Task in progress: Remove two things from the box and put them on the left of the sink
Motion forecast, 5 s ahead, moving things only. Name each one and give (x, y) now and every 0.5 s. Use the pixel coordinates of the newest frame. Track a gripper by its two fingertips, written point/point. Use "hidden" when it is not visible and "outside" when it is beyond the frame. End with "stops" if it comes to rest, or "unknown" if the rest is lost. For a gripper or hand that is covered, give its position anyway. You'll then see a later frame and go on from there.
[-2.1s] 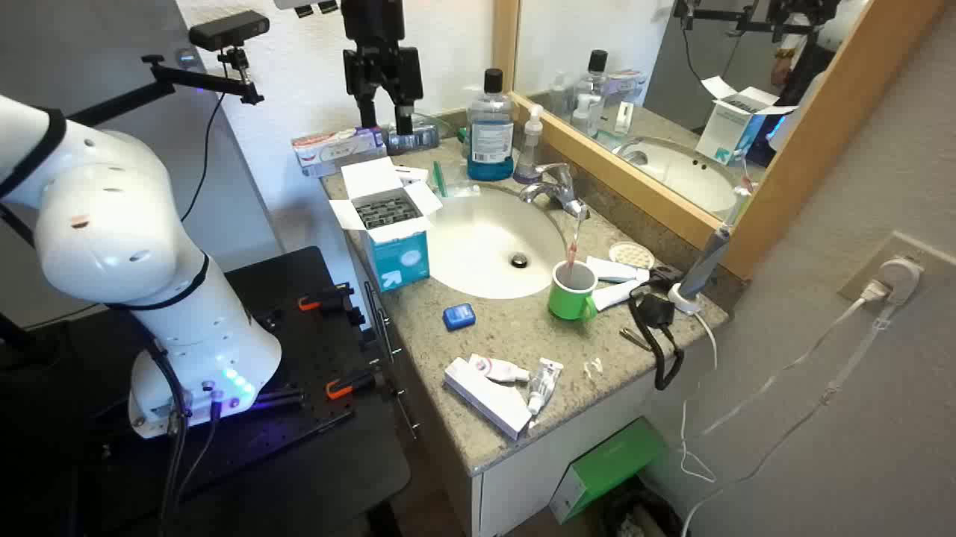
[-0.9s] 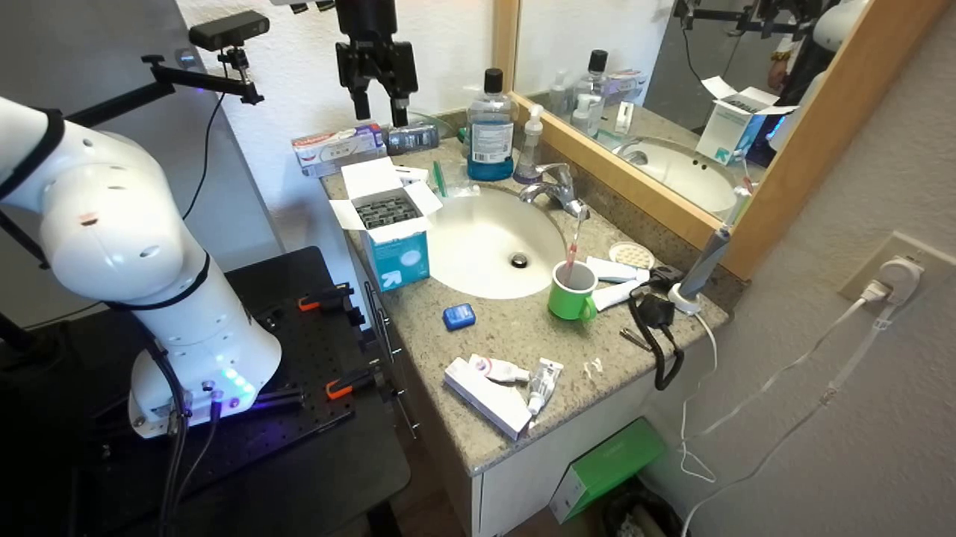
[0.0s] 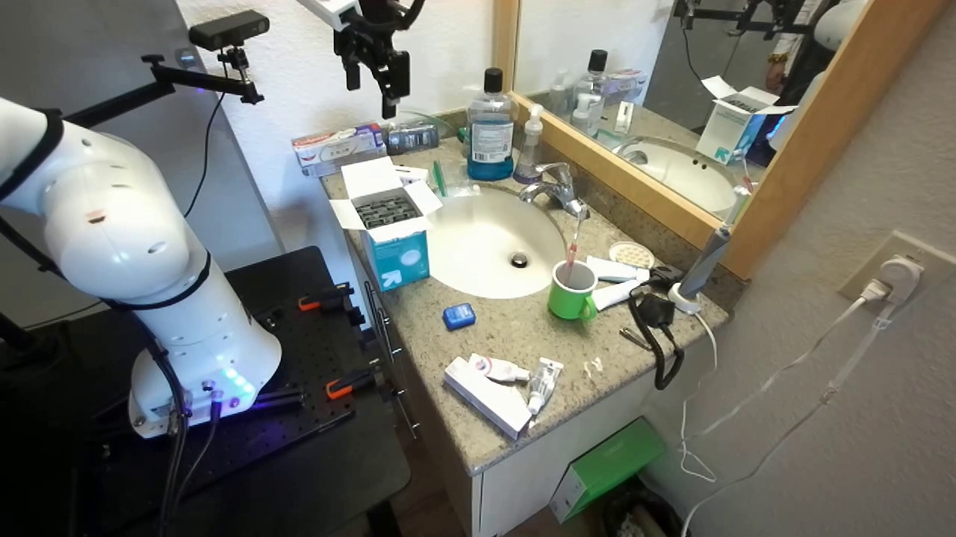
gripper: (390, 117)/(357, 91) (379, 106)/(356, 73) (388, 119)/(372, 90) (392, 126)/(379, 100) (391, 136)/(381, 117) (393, 147)/(386, 136) (397, 158)/(388, 144) (400, 167)/(392, 157) (392, 192)/(384, 179) (382, 182)/(377, 175) (381, 185)/(373, 175)

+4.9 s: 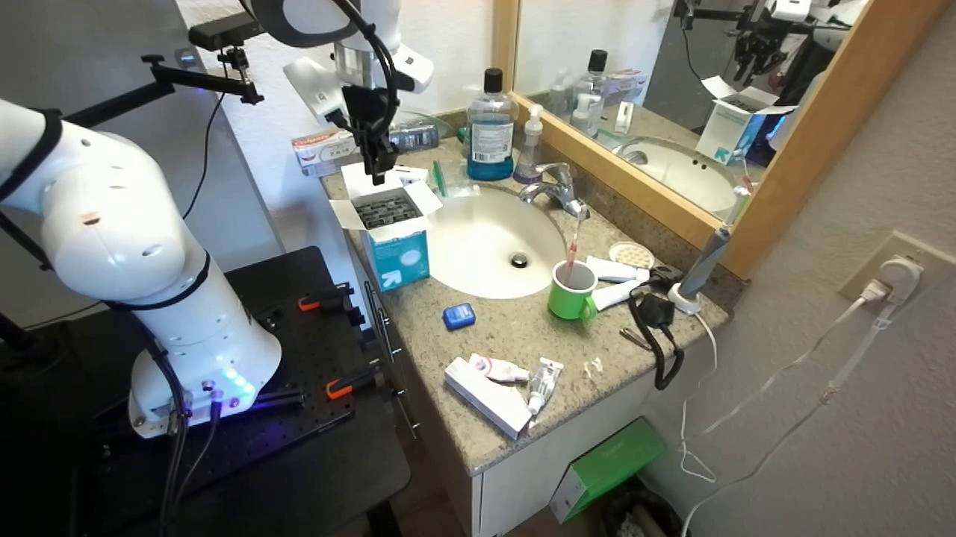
gripper: (381, 183)/(373, 174) (391, 198)/(383, 186) (408, 204)/(402, 196) (413, 209)/(408, 201) (410, 208)/(408, 204) (404, 206)/(404, 205) (399, 187)/(398, 185) (398, 191)/(393, 184) (402, 209)/(388, 189) (398, 211)/(390, 200) (396, 212)/(391, 203)

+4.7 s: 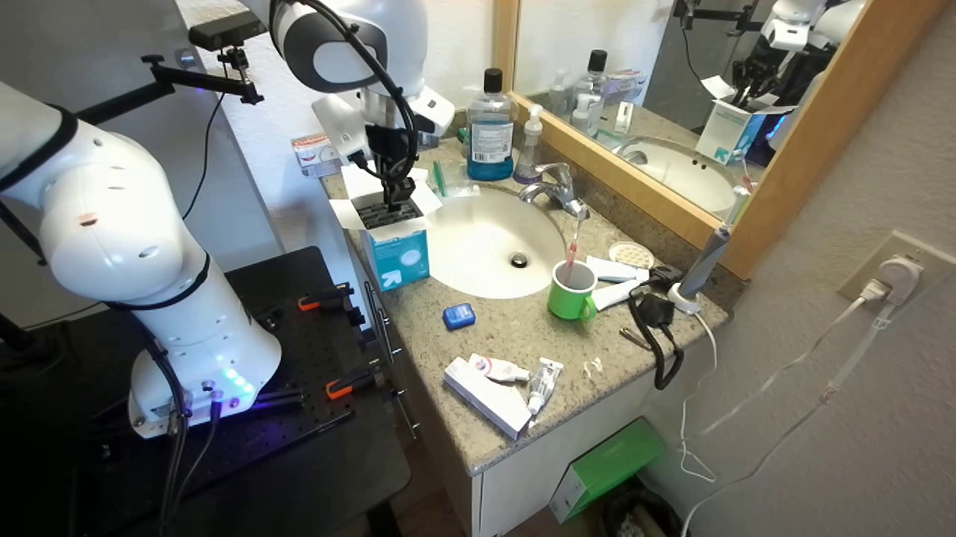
gripper: (396, 210)/(391, 203) (396, 213)/(391, 205) (399, 213)/(394, 204) (396, 210)/(395, 208) (400, 200)/(399, 198) (386, 178)/(385, 176) (386, 181)/(385, 179) (389, 198)/(382, 188) (396, 204)/(378, 181) (395, 207)/(379, 186) (391, 210)/(382, 197)

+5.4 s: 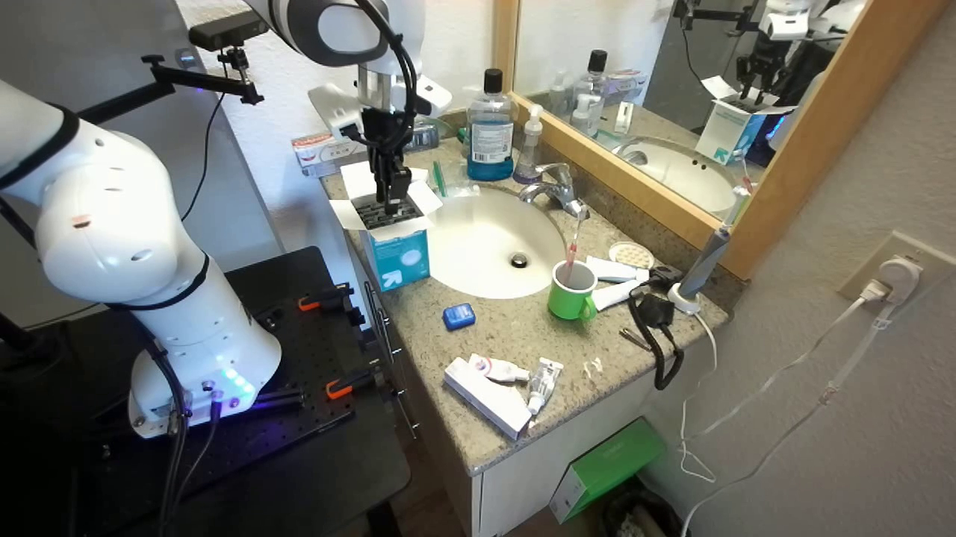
silver foil tablet pack: (396, 240) (396, 240) (396, 240) (396, 240) (396, 240) (397, 240) (397, 240) (396, 228) (394, 202) (392, 175) (403, 116)
gripper: (393, 213)/(384, 201) (393, 213)/(391, 210) (399, 218)/(393, 210) (401, 217)/(396, 209) (403, 216)/(399, 210) (406, 217)/(402, 211) (404, 219)/(401, 213) (402, 214)/(401, 213) (396, 197)/(396, 196) (392, 143)/(391, 142) (402, 69)/(401, 69)

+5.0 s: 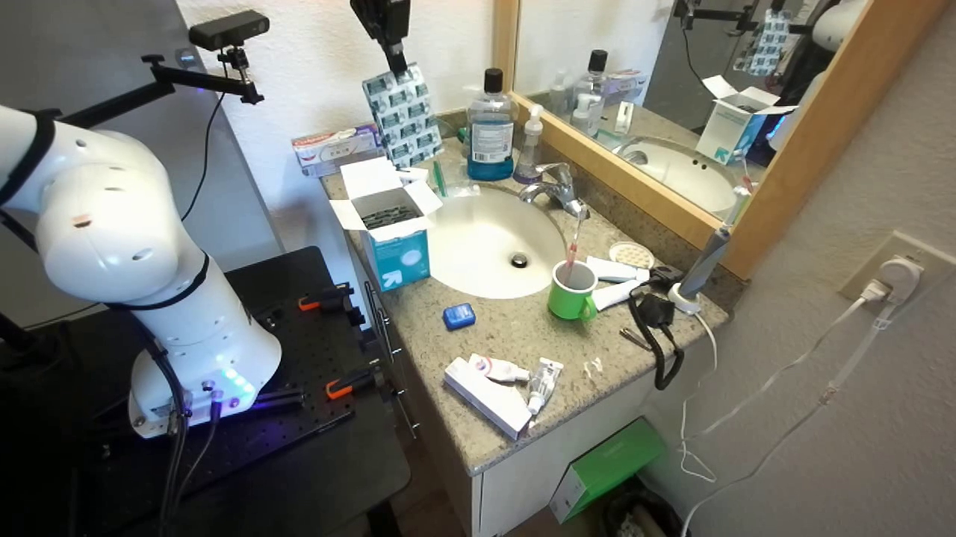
silver foil tablet pack: (403, 116) (413, 76) (424, 69) (425, 77) (415, 81) (401, 85) (394, 93) (397, 105) (401, 120) (403, 133) (408, 134)
gripper: (402, 69)/(401, 69) (407, 27)/(406, 27) (418, 27)/(418, 27) (423, 40)/(423, 40) (413, 43)/(412, 43) (397, 47)/(396, 48) (389, 55)/(388, 55) (394, 68)/(393, 68) (401, 84)/(400, 84) (401, 101)/(401, 101) (406, 99)/(405, 98)

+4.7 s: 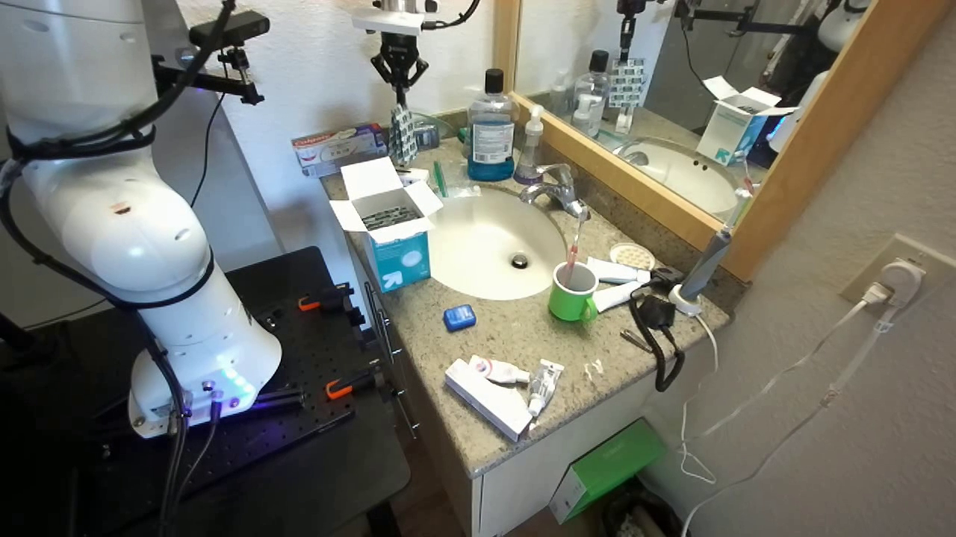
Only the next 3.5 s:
silver foil tablet pack: (403, 137) (412, 131) (420, 131) (427, 140) (430, 141) (437, 151) (436, 158) (435, 160)
gripper: (402, 103)/(401, 103) (411, 93)/(410, 93) (420, 101)/(419, 101) (426, 109)/(425, 108) (431, 110)/(430, 110) (434, 104)/(429, 103) (441, 85)/(416, 81) (435, 34)/(398, 33)

